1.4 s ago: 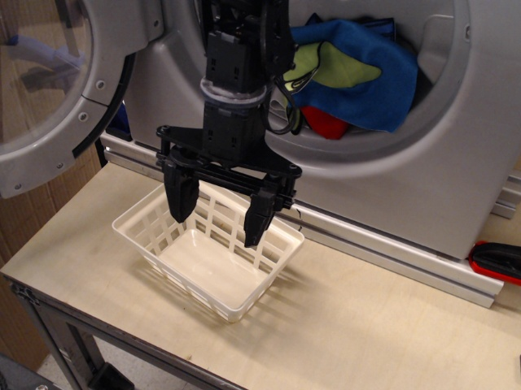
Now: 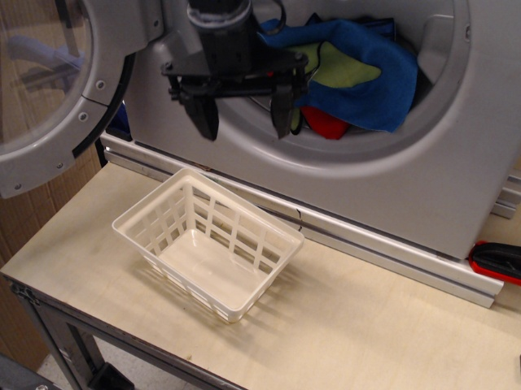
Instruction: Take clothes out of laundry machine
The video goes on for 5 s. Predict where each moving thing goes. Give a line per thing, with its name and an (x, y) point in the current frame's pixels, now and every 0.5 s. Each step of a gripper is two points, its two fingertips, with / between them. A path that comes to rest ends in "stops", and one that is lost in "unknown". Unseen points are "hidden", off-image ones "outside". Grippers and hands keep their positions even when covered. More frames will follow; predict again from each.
blue cloth: (346, 75) (346, 75) (356, 76) (361, 86) (363, 92) (344, 111) (317, 142) (284, 175) (228, 218) (237, 243) (232, 247)
green cloth with black trim: (321, 71) (321, 71) (327, 70) (329, 85) (332, 93) (317, 107) (289, 132) (255, 161) (195, 206) (210, 235) (206, 243)
red cloth: (309, 104) (309, 104) (314, 102) (318, 108) (321, 112) (303, 129) (272, 158) (234, 190) (173, 235) (190, 255) (187, 263)
white cloth: (283, 97) (283, 97) (286, 94) (284, 97) (286, 97) (271, 108) (241, 128) (205, 154) (144, 199) (162, 226) (158, 235)
dark navy cloth: (366, 37) (366, 37) (375, 41) (378, 53) (381, 63) (365, 79) (336, 103) (301, 130) (237, 171) (256, 203) (250, 209)
black robot gripper: (212, 140)/(282, 137) (233, 86)/(302, 80) (265, 67)/(332, 66) (277, 83)/(334, 87) (287, 93)/(336, 100) (276, 104)/(317, 114) (249, 125)/(284, 138) (216, 151)/(245, 165) (155, 197)/(186, 209) (170, 227)/(203, 236) (155, 236)/(203, 243)

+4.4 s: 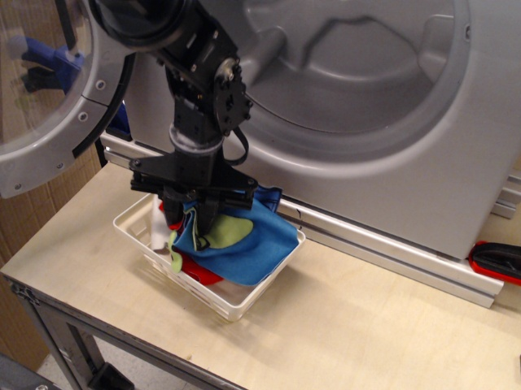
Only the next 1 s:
blue cloth: (239, 242) (233, 246) (228, 250)
green cloth with black trim: (211, 233) (206, 242) (202, 250)
red cloth: (190, 253) (188, 261) (185, 269)
white cloth: (163, 224) (158, 233) (154, 243)
dark navy cloth: (257, 202) (251, 208) (246, 213)
black robot gripper: (173, 225)/(203, 235) (158, 234)/(203, 241) (143, 243)/(203, 248)

